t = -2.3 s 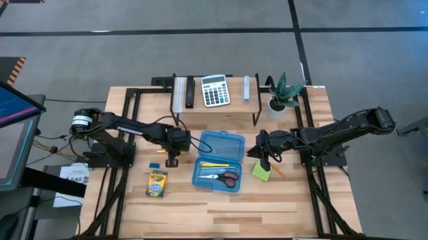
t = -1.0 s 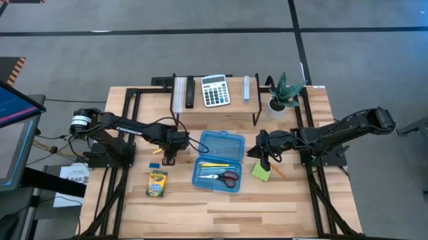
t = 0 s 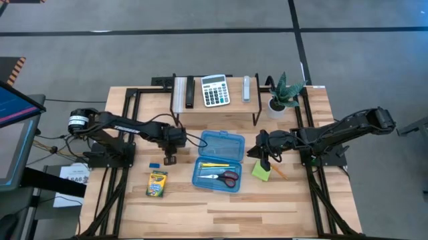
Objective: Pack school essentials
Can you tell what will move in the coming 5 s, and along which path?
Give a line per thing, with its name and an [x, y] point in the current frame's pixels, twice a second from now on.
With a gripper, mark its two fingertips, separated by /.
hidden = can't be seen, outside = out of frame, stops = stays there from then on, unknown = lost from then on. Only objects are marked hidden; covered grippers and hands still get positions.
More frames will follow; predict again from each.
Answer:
robot's left gripper: [174, 151]/[174, 151] [170, 133]/[173, 138] [168, 138]/[168, 145] [170, 138]/[169, 144] [170, 133]/[168, 139] [171, 133]/[170, 139] [170, 136]/[169, 142] stops

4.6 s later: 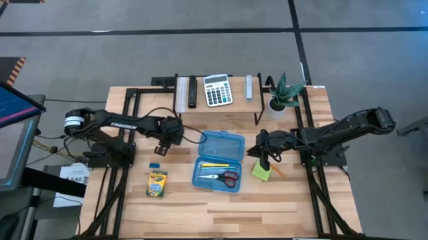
robot's left gripper: [173, 136]/[171, 141] [172, 140]/[170, 143] [172, 146]/[172, 146] [173, 151]/[173, 151] [171, 152]/[171, 152] [175, 151]/[175, 151] [176, 151]/[176, 151] [176, 155]/[176, 155] [182, 155]/[182, 155] [188, 161]/[188, 161] [179, 159]/[179, 159]

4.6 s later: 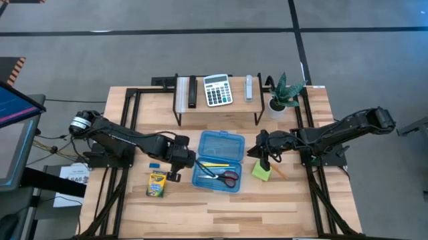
robot's left gripper: [186, 161]/[186, 161] [180, 158]/[180, 158] [181, 152]/[180, 158] [180, 154]/[179, 159] [179, 156]/[179, 157] [181, 155]/[181, 155] [182, 154]/[182, 154] [182, 156]/[182, 156] [187, 157]/[187, 157] [188, 157]/[188, 157] [177, 155]/[177, 157]

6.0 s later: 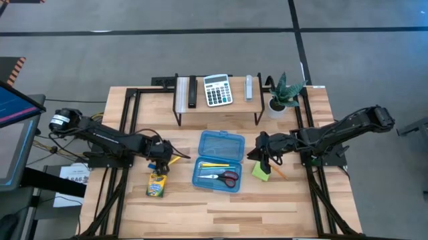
yellow marker: [169, 164] [168, 166] [163, 159] [165, 159] [169, 158] [179, 155] [207, 163] [210, 170] [212, 174] stops
robot's left gripper: [165, 155]/[167, 162] [169, 158]/[171, 165] [161, 160]/[163, 167] [163, 160]/[164, 162] [168, 157]/[168, 157] [179, 155]/[179, 155] [204, 165]/[204, 165] [211, 168]/[210, 173] [212, 159]/[211, 167] [203, 157]/[203, 163] [203, 158]/[202, 164]
robot's right gripper: [247, 158]/[248, 155] [247, 158]/[247, 155] [247, 159]/[247, 155] [247, 159]/[247, 155] [247, 159]/[247, 155] [247, 159]/[247, 155] [247, 156]/[247, 152] [253, 158]/[253, 155] [261, 163]/[262, 159] [264, 158]/[265, 155] [257, 156]/[261, 149]

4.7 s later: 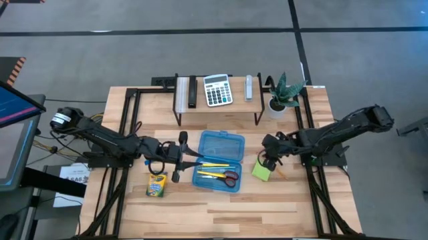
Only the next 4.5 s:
robot's right gripper: [262, 156]/[264, 151] [258, 156]/[261, 150] [258, 155]/[259, 151] [258, 154]/[259, 153] [257, 152]/[257, 152] [253, 158]/[254, 155] [253, 158]/[254, 156] [254, 157]/[254, 157] [254, 154]/[254, 154] [265, 161]/[266, 160]

